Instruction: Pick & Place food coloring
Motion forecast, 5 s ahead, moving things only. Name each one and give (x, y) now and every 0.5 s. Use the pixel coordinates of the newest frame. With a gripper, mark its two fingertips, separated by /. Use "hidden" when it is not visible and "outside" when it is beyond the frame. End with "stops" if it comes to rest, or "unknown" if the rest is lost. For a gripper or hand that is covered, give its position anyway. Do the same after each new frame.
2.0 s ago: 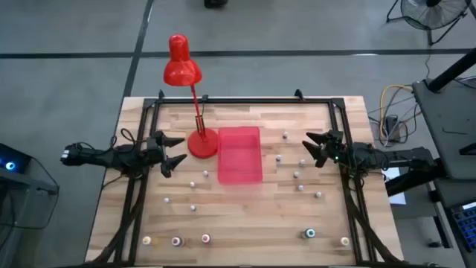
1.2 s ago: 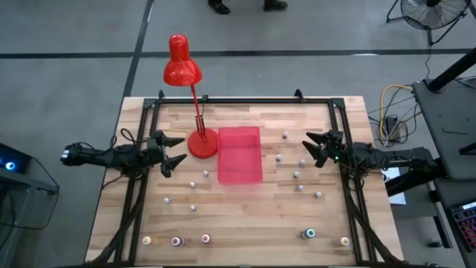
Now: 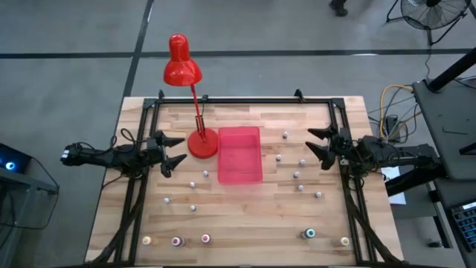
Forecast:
robot's right gripper: (305, 142)/(308, 130) (302, 132)/(307, 119) (303, 120)/(311, 108) (302, 111)/(314, 102) (295, 109)/(308, 102) (287, 118)/(299, 112) (282, 129)/(292, 124) (278, 135)/(288, 130) (279, 137)/(288, 132) stops

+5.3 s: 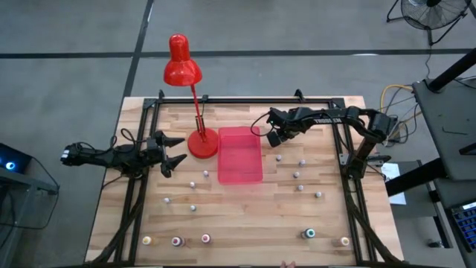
robot's right gripper: (282, 136)/(285, 135) (281, 133)/(283, 131) (276, 124)/(278, 122) (259, 129)/(260, 126) (248, 136)/(249, 134) (247, 141)/(248, 139) (245, 141)/(245, 139) (246, 143)/(246, 141) (246, 145)/(246, 142) (246, 146)/(246, 139) (250, 140)/(252, 130)

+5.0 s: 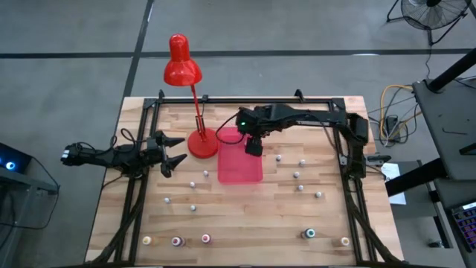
robot's right gripper: (250, 140)/(252, 130) (272, 143)/(280, 130) (293, 154)/(306, 144) (302, 171)/(319, 166) (309, 186)/(326, 180) (307, 194)/(323, 189) (309, 197)/(323, 191) (310, 197)/(320, 192) (313, 197)/(318, 195) (312, 198)/(314, 197) (315, 190)/(318, 188)

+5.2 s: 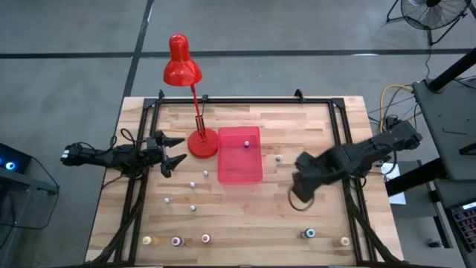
robot's right gripper: (306, 181)/(308, 179) (275, 160)/(276, 157) (251, 147)/(252, 145) (249, 138)/(250, 135) (245, 133)/(246, 131) (245, 135)/(247, 133) (246, 138)/(248, 136) (244, 139)/(247, 137) (243, 140)/(247, 136) (244, 135)/(248, 130) (249, 140)/(258, 132)

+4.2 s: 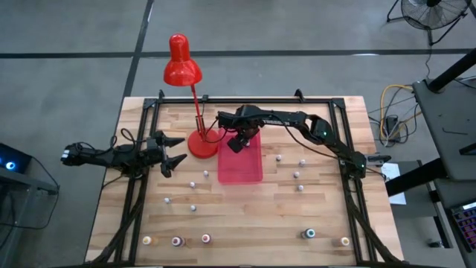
robot's right gripper: (245, 140)/(249, 136) (244, 135)/(250, 129) (249, 144)/(260, 136) (266, 155)/(279, 146) (288, 159)/(301, 153) (295, 165)/(308, 161) (292, 162)/(304, 158) (293, 164)/(305, 160) (296, 163)/(303, 161) (299, 162)/(301, 161) (299, 160)/(301, 159)

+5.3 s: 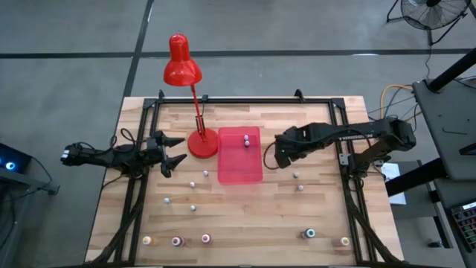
robot's right gripper: (291, 154)/(293, 153) (265, 149)/(267, 147) (247, 155)/(248, 152) (244, 154)/(246, 152) (244, 150)/(246, 149) (245, 150)/(248, 148) (245, 150)/(248, 147) (241, 146)/(246, 141) (252, 159)/(260, 146) (262, 173)/(275, 160) (282, 175)/(296, 165)

